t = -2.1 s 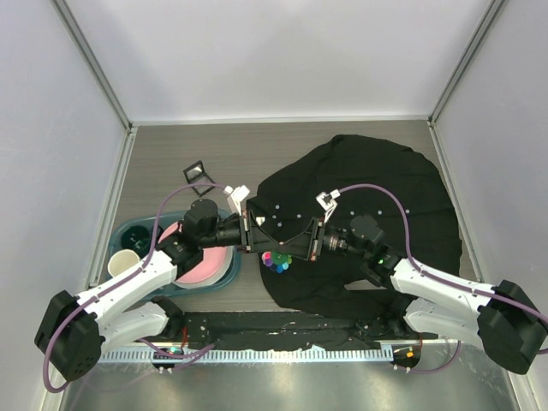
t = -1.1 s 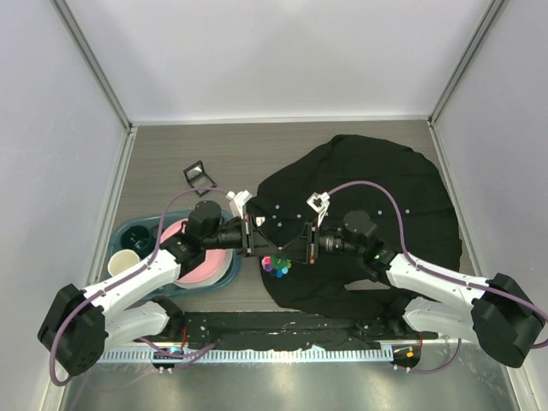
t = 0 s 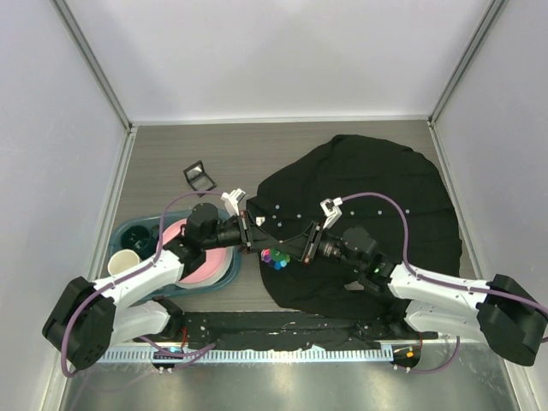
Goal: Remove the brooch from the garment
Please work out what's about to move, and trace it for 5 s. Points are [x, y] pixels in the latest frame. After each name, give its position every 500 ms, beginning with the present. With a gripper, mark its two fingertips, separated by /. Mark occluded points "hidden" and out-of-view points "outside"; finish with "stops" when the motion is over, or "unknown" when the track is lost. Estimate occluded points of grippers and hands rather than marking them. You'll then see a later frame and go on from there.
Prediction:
robot's right gripper: [277, 246]/[279, 245] [284, 243]/[289, 242] [289, 247]/[291, 246] [288, 248]/[289, 248] [287, 246]/[287, 246] [287, 246]/[287, 246] [287, 243]/[287, 243] stops

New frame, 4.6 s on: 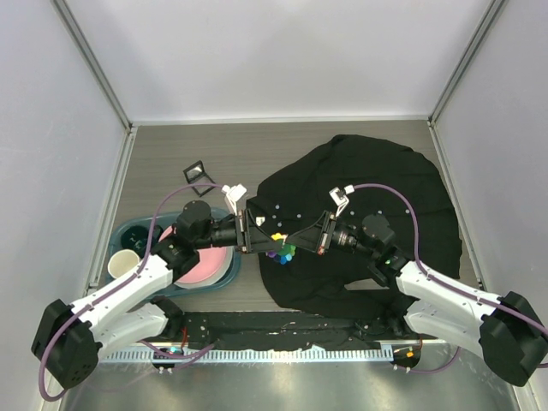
robot's left gripper: [278, 246]/[281, 246] [277, 242]/[279, 241] [278, 240]/[278, 240] [274, 235]/[274, 235] [273, 237]/[273, 237] stops

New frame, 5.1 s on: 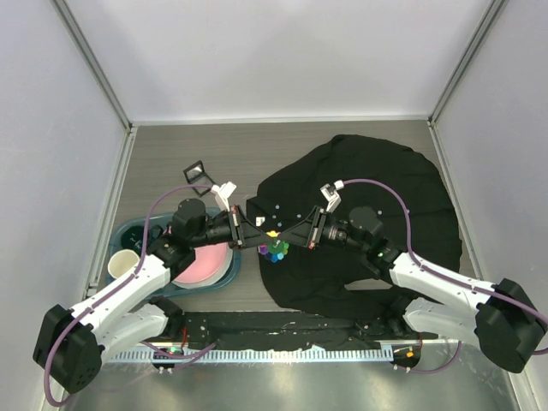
multicoloured flower brooch: [273, 247] [272, 246] [271, 247] [271, 248] [267, 244] [233, 210] [210, 185] hidden hidden hidden hidden
robot's left gripper: [273, 240]/[273, 240] [271, 239]/[271, 239] [271, 240]/[271, 240] [271, 241]/[271, 241] [268, 239]/[268, 239] [237, 204]/[237, 204] [215, 178]/[215, 178] [214, 171]/[214, 171] [210, 169]/[210, 169] [205, 173]/[205, 173] [202, 172]/[202, 172]
robot's right gripper: [278, 236]/[279, 237] [276, 235]/[277, 235] [276, 235]/[277, 236] [274, 235]/[276, 237] [276, 239]/[284, 242] [293, 240]/[307, 239] [301, 236]/[317, 235] stops

